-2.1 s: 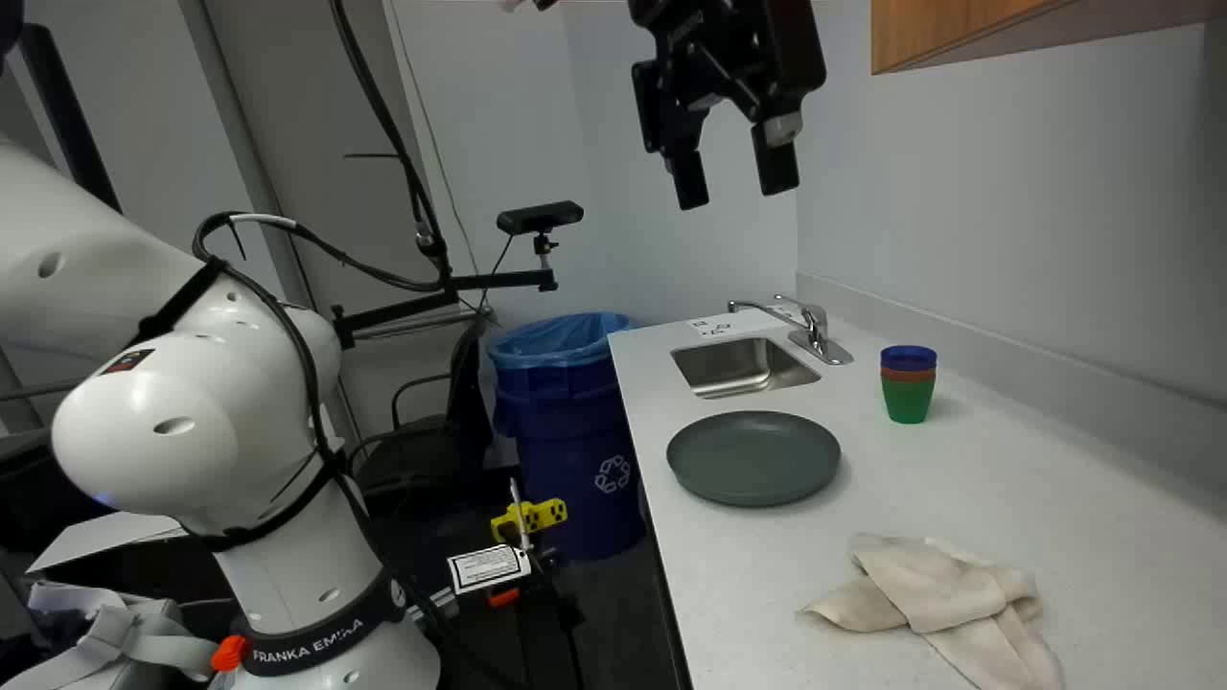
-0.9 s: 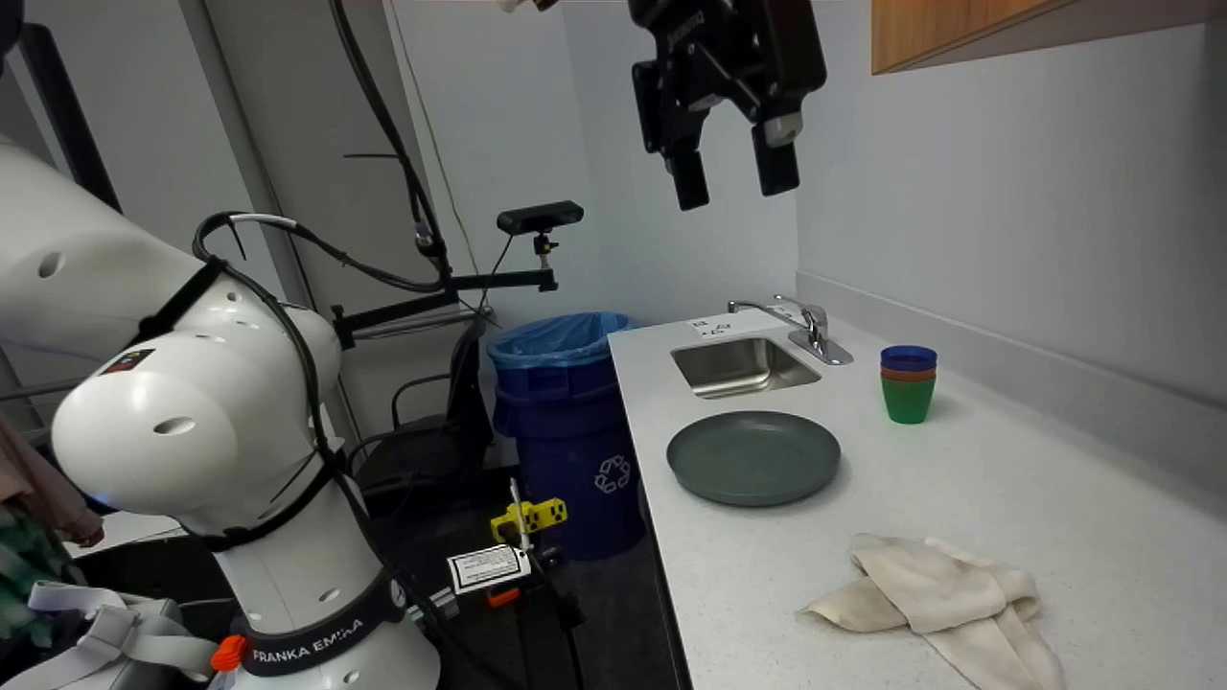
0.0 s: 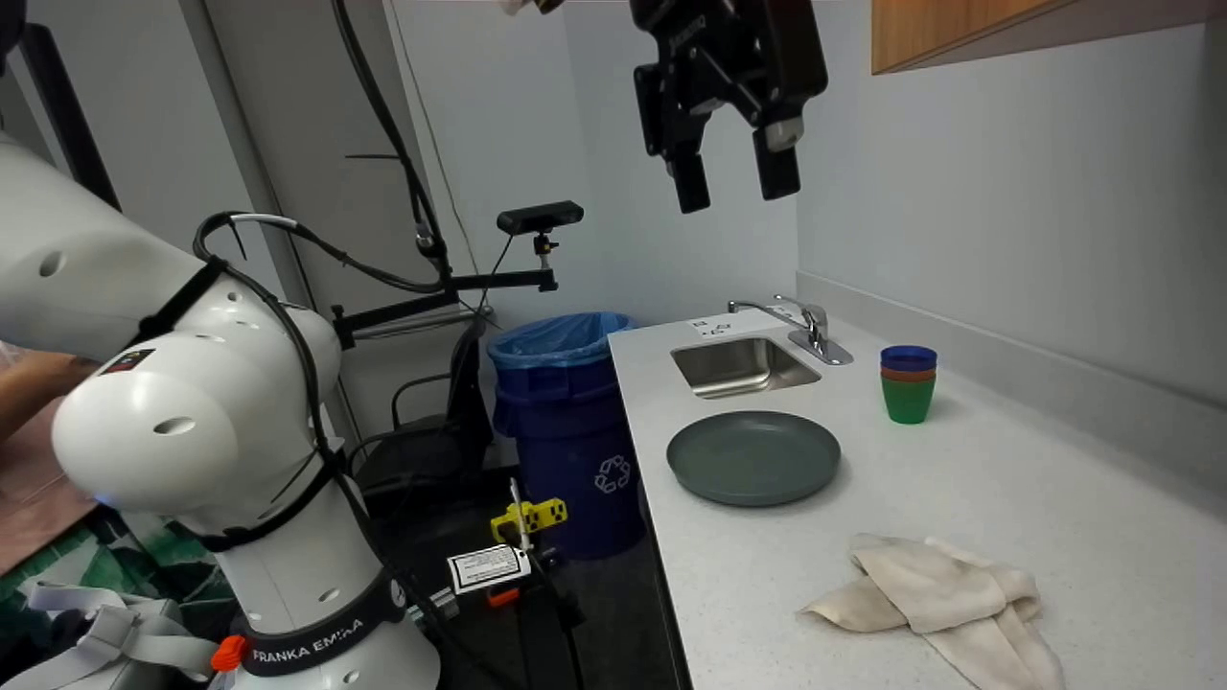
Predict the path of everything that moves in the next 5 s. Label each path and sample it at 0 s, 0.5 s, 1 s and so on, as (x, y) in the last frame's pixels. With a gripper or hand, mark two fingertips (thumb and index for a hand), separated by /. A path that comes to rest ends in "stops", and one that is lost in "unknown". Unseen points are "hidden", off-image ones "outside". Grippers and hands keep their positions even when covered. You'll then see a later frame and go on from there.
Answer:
gripper: (782, 193)/(702, 210) (784, 265)/(709, 263) (825, 366)/(756, 349) (833, 423)/(770, 397) (834, 422)/(770, 396) (871, 462)/(801, 430) (945, 553)/(862, 505) (976, 592)/(893, 535) (976, 619)/(895, 560) (972, 643)/(896, 583) (959, 621)/(928, 596)

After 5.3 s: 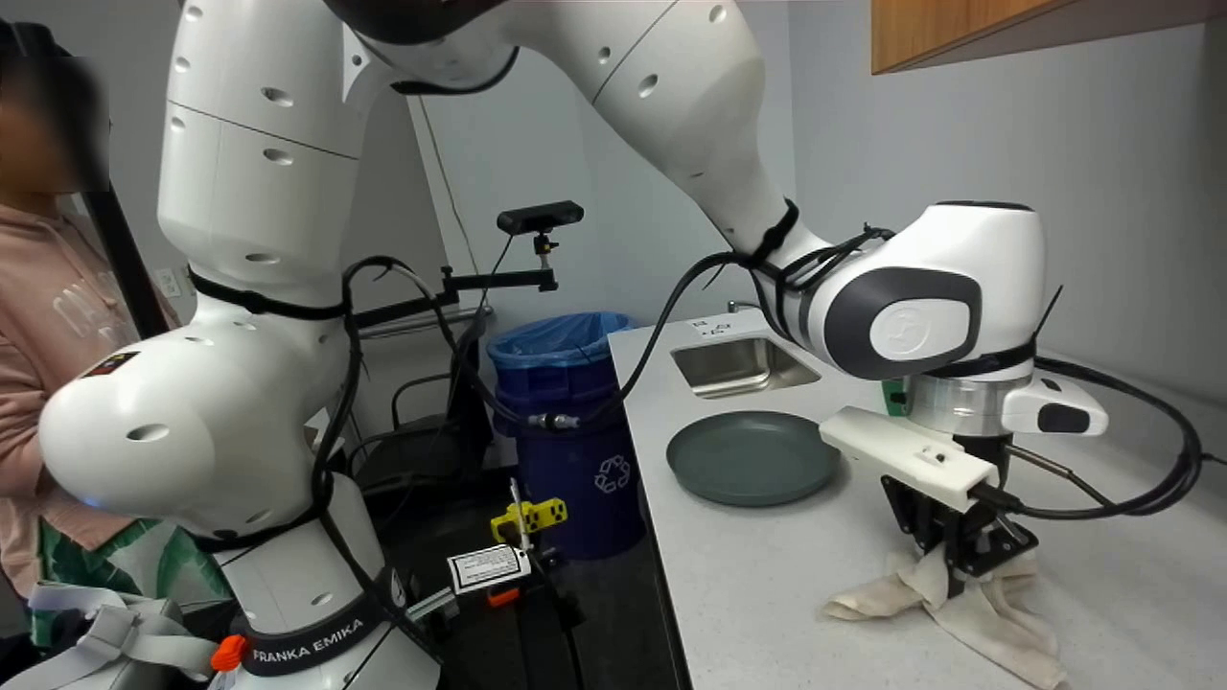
beige cloth: (953, 608) (895, 523) (838, 439) (790, 432) (794, 477) (828, 510) (828, 515) (797, 510) (781, 487) (785, 468) (844, 471)
dark green plate: (754, 458) (754, 458) (754, 458) (754, 458) (755, 460) (783, 473) (794, 489) (792, 495) (792, 495) (792, 495) (801, 491)
gripper: (951, 595)/(935, 584) (913, 489)/(901, 485) (842, 427)/(832, 425) (786, 426)/(777, 423) (802, 489)/(792, 486) (838, 527)/(826, 524) (836, 537)/(824, 533) (798, 523)/(787, 519) (764, 491)/(754, 487) (783, 472)/(774, 467) (850, 471)/(839, 469)

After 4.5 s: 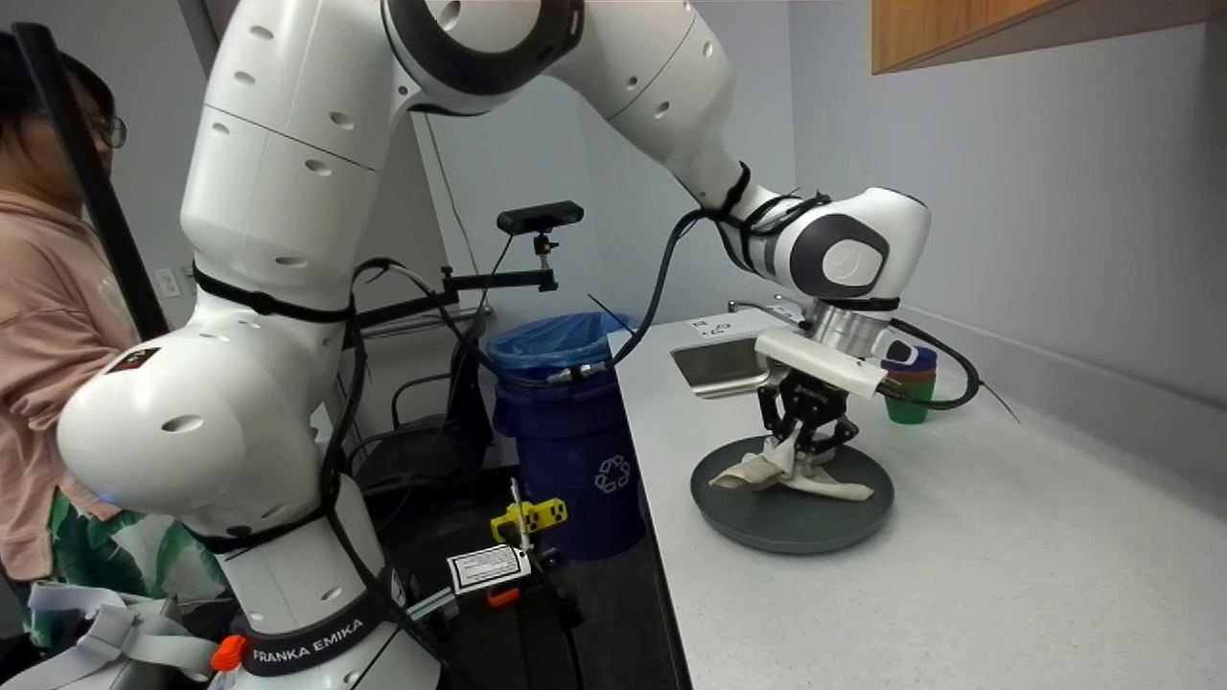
beige cloth: (788, 468) (845, 473) (861, 500) (823, 495) (784, 491) (817, 478) (839, 486) (840, 495) (835, 479) (843, 479) (839, 488)
gripper: (787, 472)/(778, 467) (853, 473)/(842, 471) (880, 503)/(868, 502) (841, 509)/(830, 507) (779, 495)/(769, 492) (800, 473)/(791, 469) (869, 486)/(858, 483) (843, 505)/(832, 501) (830, 473)/(820, 468) (873, 476)/(862, 471) (812, 512)/(802, 506)

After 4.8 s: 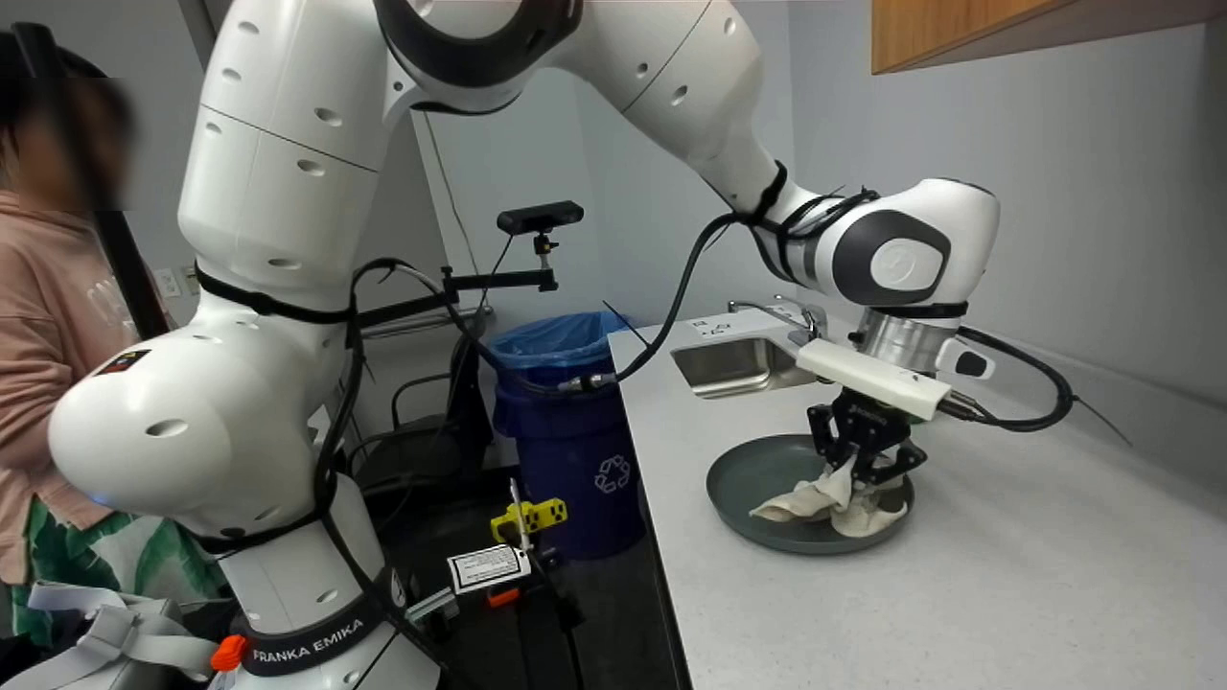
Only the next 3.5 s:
beige cloth: (836, 496) (845, 475) (853, 453) (884, 464) (923, 541) (911, 611) (907, 644) (907, 644)
human hand: outside outside outside outside outside (91, 455)/(105, 474) (148, 529)/(155, 552) outside
gripper: (846, 503)/(836, 497) (783, 491)/(774, 485) (809, 433)/(800, 428) (896, 445)/(883, 442) (942, 534)/(928, 528) (906, 596)/(861, 555) (845, 623)/(790, 549) (852, 625)/(795, 552)

